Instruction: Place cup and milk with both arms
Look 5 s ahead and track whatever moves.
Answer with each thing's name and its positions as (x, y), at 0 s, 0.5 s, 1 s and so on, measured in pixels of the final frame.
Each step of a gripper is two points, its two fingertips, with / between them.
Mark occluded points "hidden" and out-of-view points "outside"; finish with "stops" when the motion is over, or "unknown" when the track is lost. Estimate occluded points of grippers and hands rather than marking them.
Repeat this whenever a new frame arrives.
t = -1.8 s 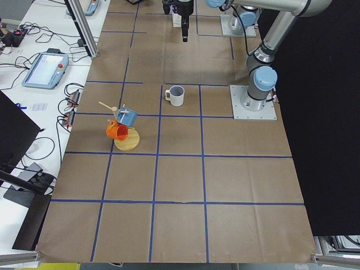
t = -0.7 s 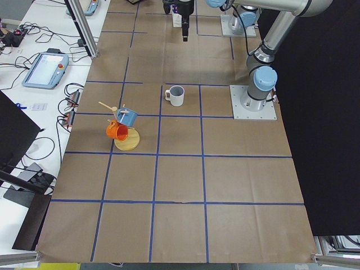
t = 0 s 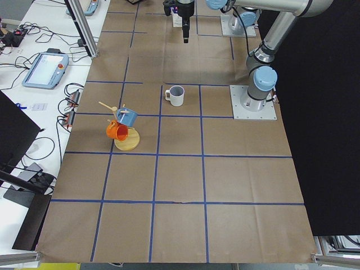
white mug: (176, 96) (176, 96) (176, 96) (176, 96) (176, 96) (176, 96) (176, 96) (175, 96) (172, 93) (159, 72) (149, 58)
robot's left gripper: (186, 43)/(186, 32) (186, 47)/(186, 36) (185, 62)/(183, 50) (178, 78)/(177, 66) (176, 92)/(175, 79) (174, 100)/(174, 88) (175, 102)/(175, 91) (176, 102)/(176, 97) (174, 97)/(174, 97) (158, 74)/(158, 73) (147, 60)/(147, 59)

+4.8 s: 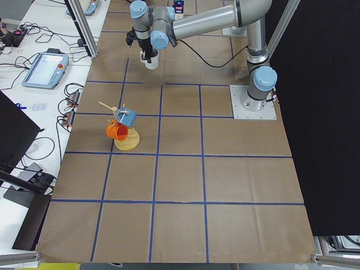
white mug: (151, 59) (145, 55) (142, 53) stops
robot's left gripper: (150, 63)/(150, 62) (142, 57)/(142, 57) (140, 56)/(140, 55) (141, 57)/(141, 56) (141, 58)/(141, 57) (141, 59)/(144, 54) (144, 51)/(148, 40) (165, 43)/(167, 32) (188, 43)/(190, 32) (191, 45)/(193, 33) (191, 46)/(193, 35)
robot's right gripper: outside outside outside outside outside outside outside outside (180, 3)/outside stops

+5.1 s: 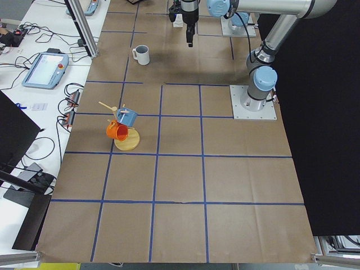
blue and white milk carton: (178, 13) (177, 13) (177, 12) (173, 10) (167, 7) (159, 14) (152, 23) (145, 33) (143, 37) stops
robot's right gripper: (177, 2)/outside (177, 2)/outside (177, 2)/outside outside outside (150, 2)/outside (139, 20)/(141, 16) (137, 28)/(138, 24) (139, 29)/(140, 25) (138, 29)/(140, 23) (138, 23)/(140, 15)

